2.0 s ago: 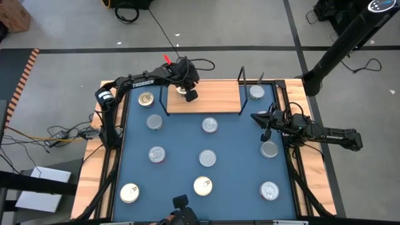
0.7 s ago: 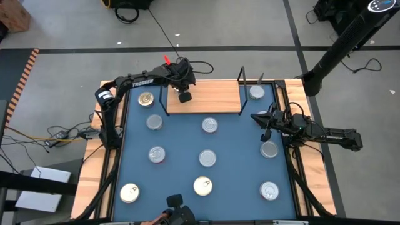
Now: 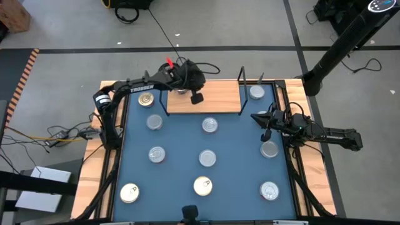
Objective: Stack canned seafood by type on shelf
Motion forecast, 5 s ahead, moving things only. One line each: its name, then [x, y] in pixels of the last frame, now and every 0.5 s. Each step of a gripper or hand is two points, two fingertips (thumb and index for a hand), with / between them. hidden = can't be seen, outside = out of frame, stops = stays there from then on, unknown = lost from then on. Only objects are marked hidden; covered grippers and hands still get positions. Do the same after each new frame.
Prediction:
robot's left gripper: [204, 85]/[204, 85] [216, 97]/[216, 97] [210, 103]/[210, 103] [208, 104]/[208, 105] [209, 107]/[209, 107] [210, 106]/[210, 107] [210, 108]/[210, 110] [206, 118]/[206, 119] [203, 122]/[203, 122] stops

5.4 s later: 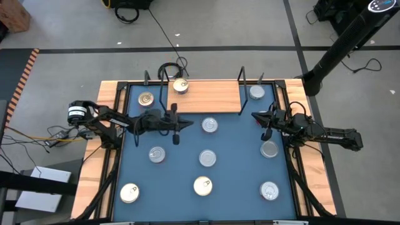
robot's right gripper: [252, 114]/[252, 113] [253, 112]/[253, 112] [255, 112]/[255, 112] [255, 119]/[255, 118] [245, 122]/[245, 122] [224, 128]/[224, 128] [216, 133]/[216, 132] [208, 132]/[209, 129] [208, 135]/[208, 131] [211, 134]/[211, 130] [212, 134]/[212, 133]

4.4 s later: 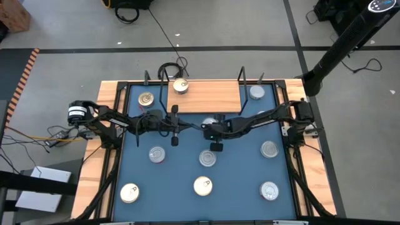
silver can with pink label: [210, 126] [210, 126] [210, 127] [209, 129] [208, 134] [208, 137] [209, 136] [209, 136] [208, 136] hidden hidden
robot's right gripper: [211, 134]/[211, 130] [211, 132]/[211, 132] [209, 137]/[209, 137] [205, 139]/[205, 139] [207, 133]/[207, 133] [207, 136]/[207, 136] [208, 131]/[208, 131] [206, 129]/[208, 127] [205, 133]/[208, 125] [205, 139]/[210, 129] [206, 138]/[211, 127]

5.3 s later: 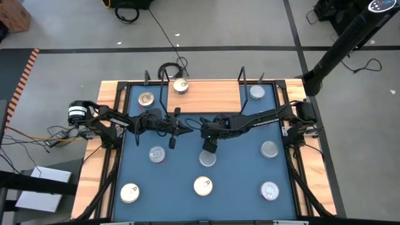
robot's right gripper: [206, 139]/[211, 128] [207, 140]/[210, 133] [207, 137]/[207, 134] [204, 136]/[205, 133] [205, 143]/[206, 138] [215, 142]/[216, 137] [217, 141]/[218, 137] [216, 140]/[216, 139] [208, 141]/[208, 141] [205, 136]/[205, 135] [209, 131]/[209, 131]

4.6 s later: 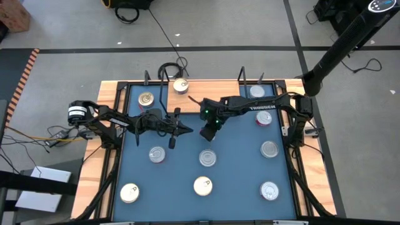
silver can with pink label: [208, 133] [209, 132] [208, 135] [205, 139] [204, 141] [205, 140] [205, 138] [205, 138] [206, 138] hidden hidden
robot's right gripper: [206, 134]/[206, 134] [208, 131]/[208, 131] [205, 134]/[205, 134] [203, 139]/[203, 139] [203, 141]/[203, 141] [203, 138]/[204, 137] [203, 134]/[205, 132] [203, 131]/[206, 126] [199, 134]/[206, 125] [199, 138]/[207, 129] [200, 141]/[207, 133]

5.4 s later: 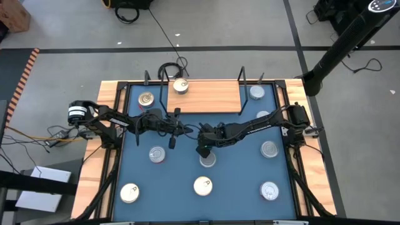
hand on the right: outside outside outside [230, 224]/[231, 219] [230, 224]/[230, 219] [231, 224]/[228, 217] [231, 224]/[226, 215] [228, 224]/[224, 216] [227, 224]/[221, 218] [230, 224]/[226, 216] [236, 223]/[231, 211]
robot's right gripper: [203, 143]/[209, 137] [205, 138]/[208, 133] [204, 109]/[205, 103] [206, 93]/[206, 88] [207, 91]/[207, 86] [206, 91]/[207, 85] [205, 91]/[205, 85] [204, 93]/[203, 85] [201, 93]/[202, 85] [202, 90]/[202, 88] [204, 84]/[204, 84]

